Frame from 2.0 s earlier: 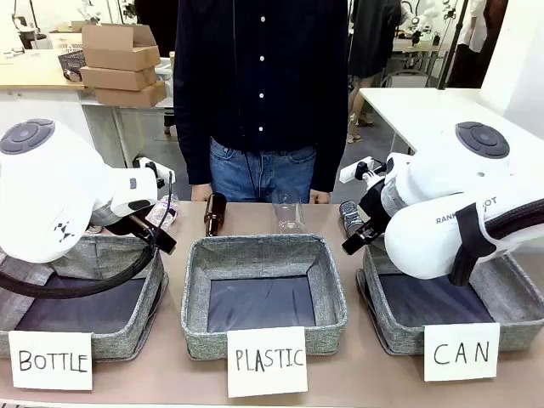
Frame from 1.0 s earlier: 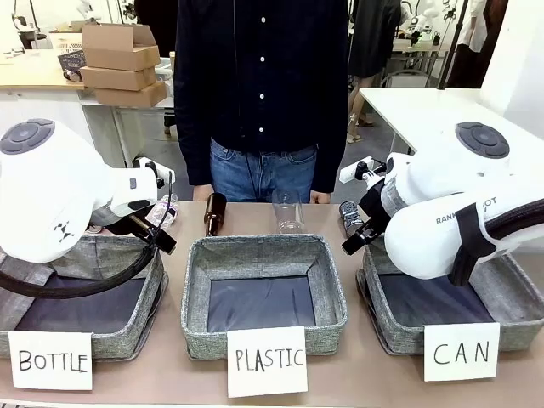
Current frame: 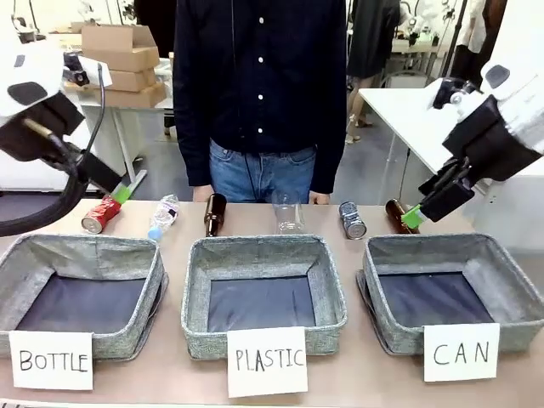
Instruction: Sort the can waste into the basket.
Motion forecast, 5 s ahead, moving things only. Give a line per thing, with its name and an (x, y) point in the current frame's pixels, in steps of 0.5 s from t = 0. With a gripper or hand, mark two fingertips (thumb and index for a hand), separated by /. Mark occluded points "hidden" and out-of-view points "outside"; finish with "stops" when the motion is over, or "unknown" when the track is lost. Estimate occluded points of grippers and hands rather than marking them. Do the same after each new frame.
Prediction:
brown glass bottle: (215, 216) (215, 216) (215, 216) (230, 140) (249, 45) (171, 8) (146, 131) (93, 272) (85, 303) (91, 304) (93, 306)
hand on the left: (211, 207)/(203, 217) (219, 195)/(207, 203) (226, 182)/(212, 190) (245, 121)/(224, 115) (266, 49)/(238, 25) outside (165, 168)/(117, 168) (113, 277)/(68, 276) (144, 218)/(113, 219) (214, 205)/(205, 214) (196, 206)/(189, 215)
hand on the right: (311, 207)/(318, 216) (311, 207)/(318, 216) (311, 207)/(318, 216) (311, 207)/(318, 215) (310, 206)/(317, 214) (310, 206)/(316, 214) (311, 204)/(318, 211) (311, 201)/(317, 204) (307, 201)/(314, 206) (299, 202)/(306, 210) (296, 201)/(304, 208)
robot's left gripper: (122, 195)/(89, 177) (42, 168)/(41, 189) (72, 166)/(68, 203) (40, 163)/(44, 203) (46, 165)/(49, 204) stops
robot's right gripper: (422, 194)/(406, 219) (449, 189)/(463, 175) (470, 169)/(499, 130) (474, 173)/(504, 135) (440, 172)/(444, 143) (385, 170)/(354, 165) (397, 191)/(363, 189) (378, 194)/(347, 194) (366, 211)/(336, 212) (368, 222)/(338, 224) (355, 224)/(349, 225)

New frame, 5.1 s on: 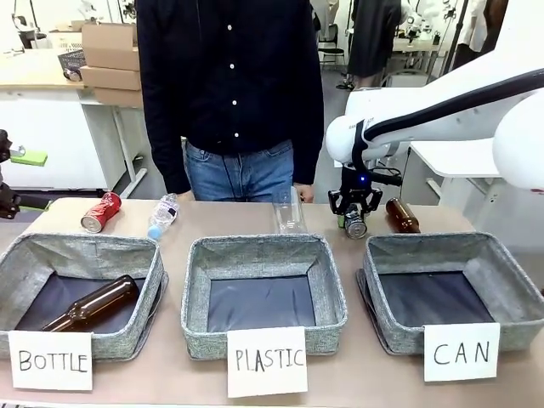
black drink can: (353, 220) (355, 216) (384, 207) (448, 217) (482, 248) (476, 258) (464, 299) (458, 305) (454, 302) stops
large clear plastic bottle: (289, 217) (289, 217) (285, 206) (278, 189) hidden hidden (262, 300) (263, 298) stops
hand on the left: (193, 206)/(186, 215) (204, 208)/(196, 217) (210, 209)/(202, 218) (210, 209)/(202, 218) (210, 209)/(202, 218) (208, 208)/(200, 217) (201, 205)/(193, 213) (200, 206)/(192, 215) (199, 208)/(190, 217) (197, 207)/(188, 216) (202, 207)/(194, 216)
hand on the right: (296, 201)/(303, 207) (275, 189)/(289, 195) (262, 182)/(285, 189) (260, 182)/(292, 192) outside outside (256, 289)/(287, 309) (277, 245)/(297, 258) (299, 201)/(306, 207) (299, 200)/(307, 206) (318, 203)/(331, 207)
robot's right gripper: (356, 224)/(348, 224) (359, 223)/(345, 223) (370, 204)/(356, 204) (461, 222)/(451, 224) (477, 258)/(473, 264) (477, 250)/(469, 260) (476, 248)/(467, 259) (461, 240)/(455, 245) (458, 186)/(485, 154) (460, 191)/(485, 159) (461, 191)/(486, 160)

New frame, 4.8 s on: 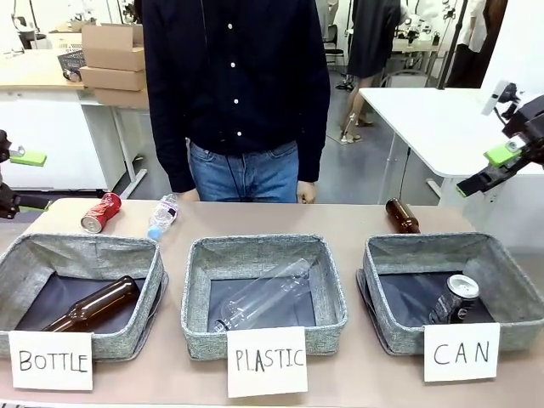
red soda can: (102, 212) (102, 212) (102, 212) (102, 212) (102, 212) (102, 212) (103, 213) (106, 214) (109, 213) (107, 201) (73, 204)
brown glass bottle: (405, 219) (405, 219) (404, 219) (383, 189) (305, 66) hidden hidden hidden hidden hidden hidden
hand on the left: (199, 207)/(190, 216) (207, 207)/(199, 216) (214, 207)/(206, 216) stops
hand on the right: (298, 201)/(306, 207) (347, 206)/(369, 209) (385, 211)/(418, 213) (366, 193)/(391, 196) (286, 83)/(309, 94) outside outside outside outside outside outside
robot's left gripper: (44, 163)/(48, 203) (44, 163)/(48, 203) (76, 172)/(52, 182) (71, 180)/(39, 172) (80, 184)/(49, 176) (104, 206)/(78, 204) (118, 214)/(94, 214) (117, 215)/(105, 214) (119, 215)/(107, 215) (118, 205)/(108, 204) (96, 182)/(88, 179)

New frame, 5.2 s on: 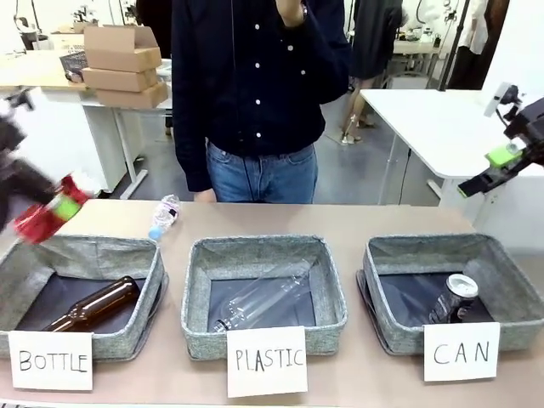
red soda can: (55, 207) (56, 199) (235, 221) (361, 236) (406, 223) (414, 238) (418, 283) (421, 319) stops
hand on the left: (215, 208)/(207, 218) (213, 207)/(205, 217) (215, 208)/(206, 217) outside (214, 208)/(206, 218) outside outside outside outside (252, 115)/(248, 133) outside
robot's left gripper: (72, 210)/(71, 204) (74, 203)/(72, 197) (223, 223)/(224, 208) (435, 251)/(424, 232) (413, 235)/(403, 216) (447, 238)/(437, 221) (455, 249)/(438, 223) (447, 243)/(424, 211) (317, 220)/(296, 206) (137, 114)/(131, 135) (19, 181)/(32, 213)
robot's right gripper: (462, 191)/(486, 160) (462, 189)/(487, 158) outside outside outside outside outside outside outside (490, 218)/(521, 181) (436, 188)/(445, 132)

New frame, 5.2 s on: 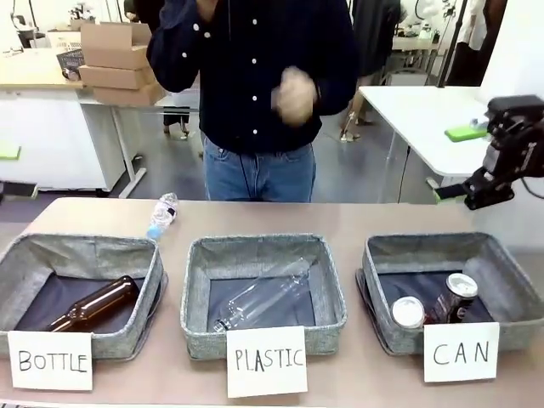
brown glass bottle: hidden (195, 56) (56, 295) (60, 300) stops
small water bottle with blue cap: (164, 216) (164, 216) (164, 216) (164, 216) (164, 216) (164, 216) (164, 216) hidden hidden (212, 263) (211, 288)
hand on the left: outside (216, 66)/(202, 85) (57, 298)/(29, 294) (75, 227)/(47, 228) (204, 204)/(196, 213) (196, 208)/(188, 217) (183, 205)/(150, 209) outside outside (231, 243)/(195, 263) (234, 255)/(201, 277)
hand on the right: (286, 72)/(275, 94) (313, 198)/(319, 203) (303, 195)/(307, 199) (298, 200)/(304, 203) (290, 201)/(297, 205) (295, 201)/(302, 206) (296, 201)/(303, 207) (303, 202)/(309, 208) (309, 203)/(316, 209) (312, 202)/(319, 207) (311, 201)/(318, 204)
robot's left gripper: (21, 160)/(36, 193) (26, 136)/(41, 171) stops

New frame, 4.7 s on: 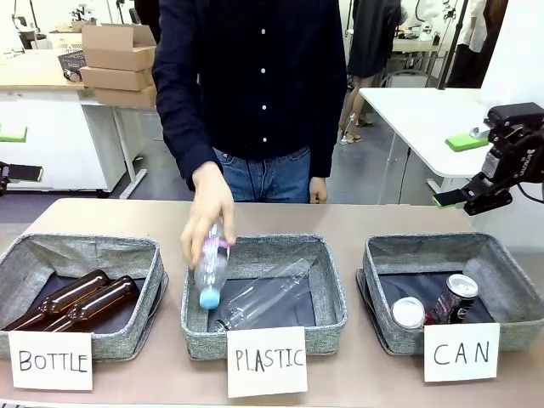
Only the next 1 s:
small water bottle with blue cap: (212, 263) (210, 305) (212, 302)
hand on the left: (231, 243)/(195, 263) (236, 263)/(205, 286) (221, 163)/(216, 173)

